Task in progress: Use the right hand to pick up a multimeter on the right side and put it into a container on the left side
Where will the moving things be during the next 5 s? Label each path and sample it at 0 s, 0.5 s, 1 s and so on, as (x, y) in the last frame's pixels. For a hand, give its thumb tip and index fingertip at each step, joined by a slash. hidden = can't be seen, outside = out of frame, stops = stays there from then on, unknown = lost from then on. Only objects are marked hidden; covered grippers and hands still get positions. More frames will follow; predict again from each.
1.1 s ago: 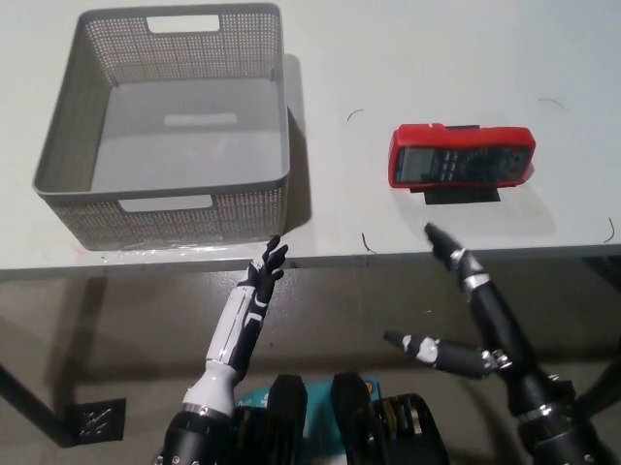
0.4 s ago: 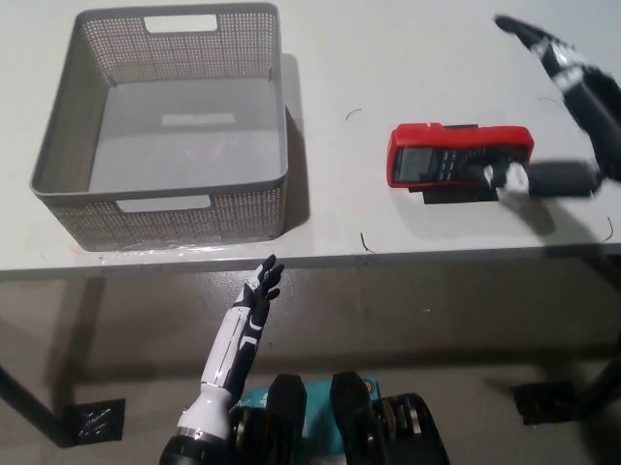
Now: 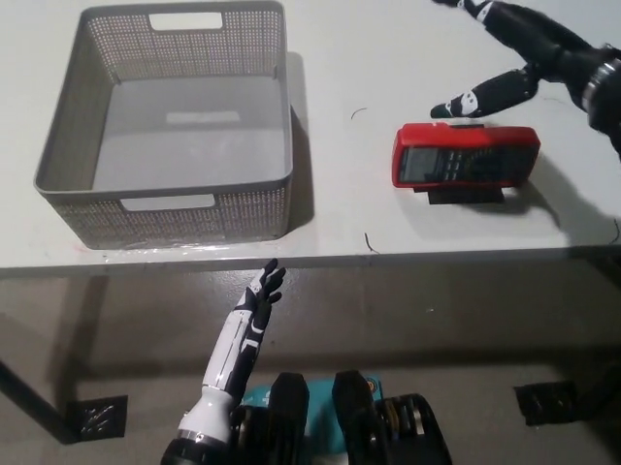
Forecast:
red multimeter: (462, 156) (462, 156) (462, 156) (463, 155) (462, 154) (466, 146) (476, 130) (460, 80) (433, 15) hidden (182, 52)
left robot hand: (267, 303)/(275, 261) (271, 308)/(280, 264) (277, 314)/(287, 270) (279, 321)/(289, 276) (280, 322)/(290, 277) (278, 323)/(288, 279) (276, 326)/(286, 283) (276, 329)/(286, 288) (278, 336)/(288, 295) (281, 347)/(292, 306) (292, 352)/(303, 310)
right robot hand: (433, 112)/(427, 0) (458, 142)/(456, 73) (457, 158)/(447, 97) (435, 192)/(432, 122) (435, 186)/(436, 119) (444, 164)/(458, 107) (461, 131)/(493, 95) (455, 72)/(487, 64) (441, 6)/(466, 8) outside (166, 36)/(205, 15)

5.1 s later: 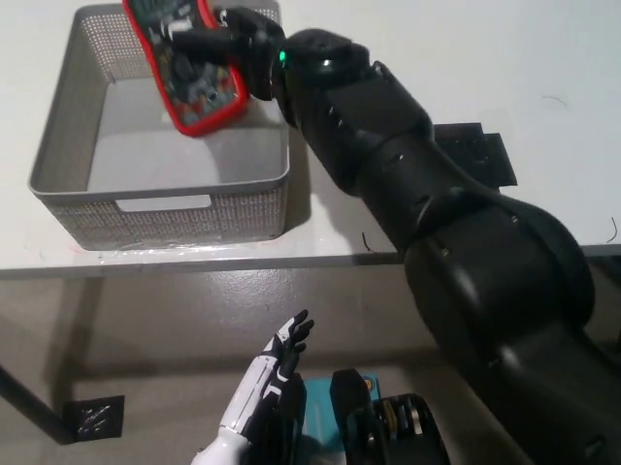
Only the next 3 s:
red multimeter: (182, 52) (195, 61) (166, 180) stops
left robot hand: (294, 354)/(306, 311) (302, 355)/(314, 309) (310, 357)/(322, 312) (308, 353)/(320, 308) (304, 356)/(316, 314) (303, 351)/(314, 310) (298, 335)/(310, 294)
right robot hand: (166, 36)/(205, 15) (177, 35)/(219, 0) (174, 31)/(215, 5) outside (346, 62)/(368, 42) (420, 253)/(439, 220) (409, 357)/(447, 264)

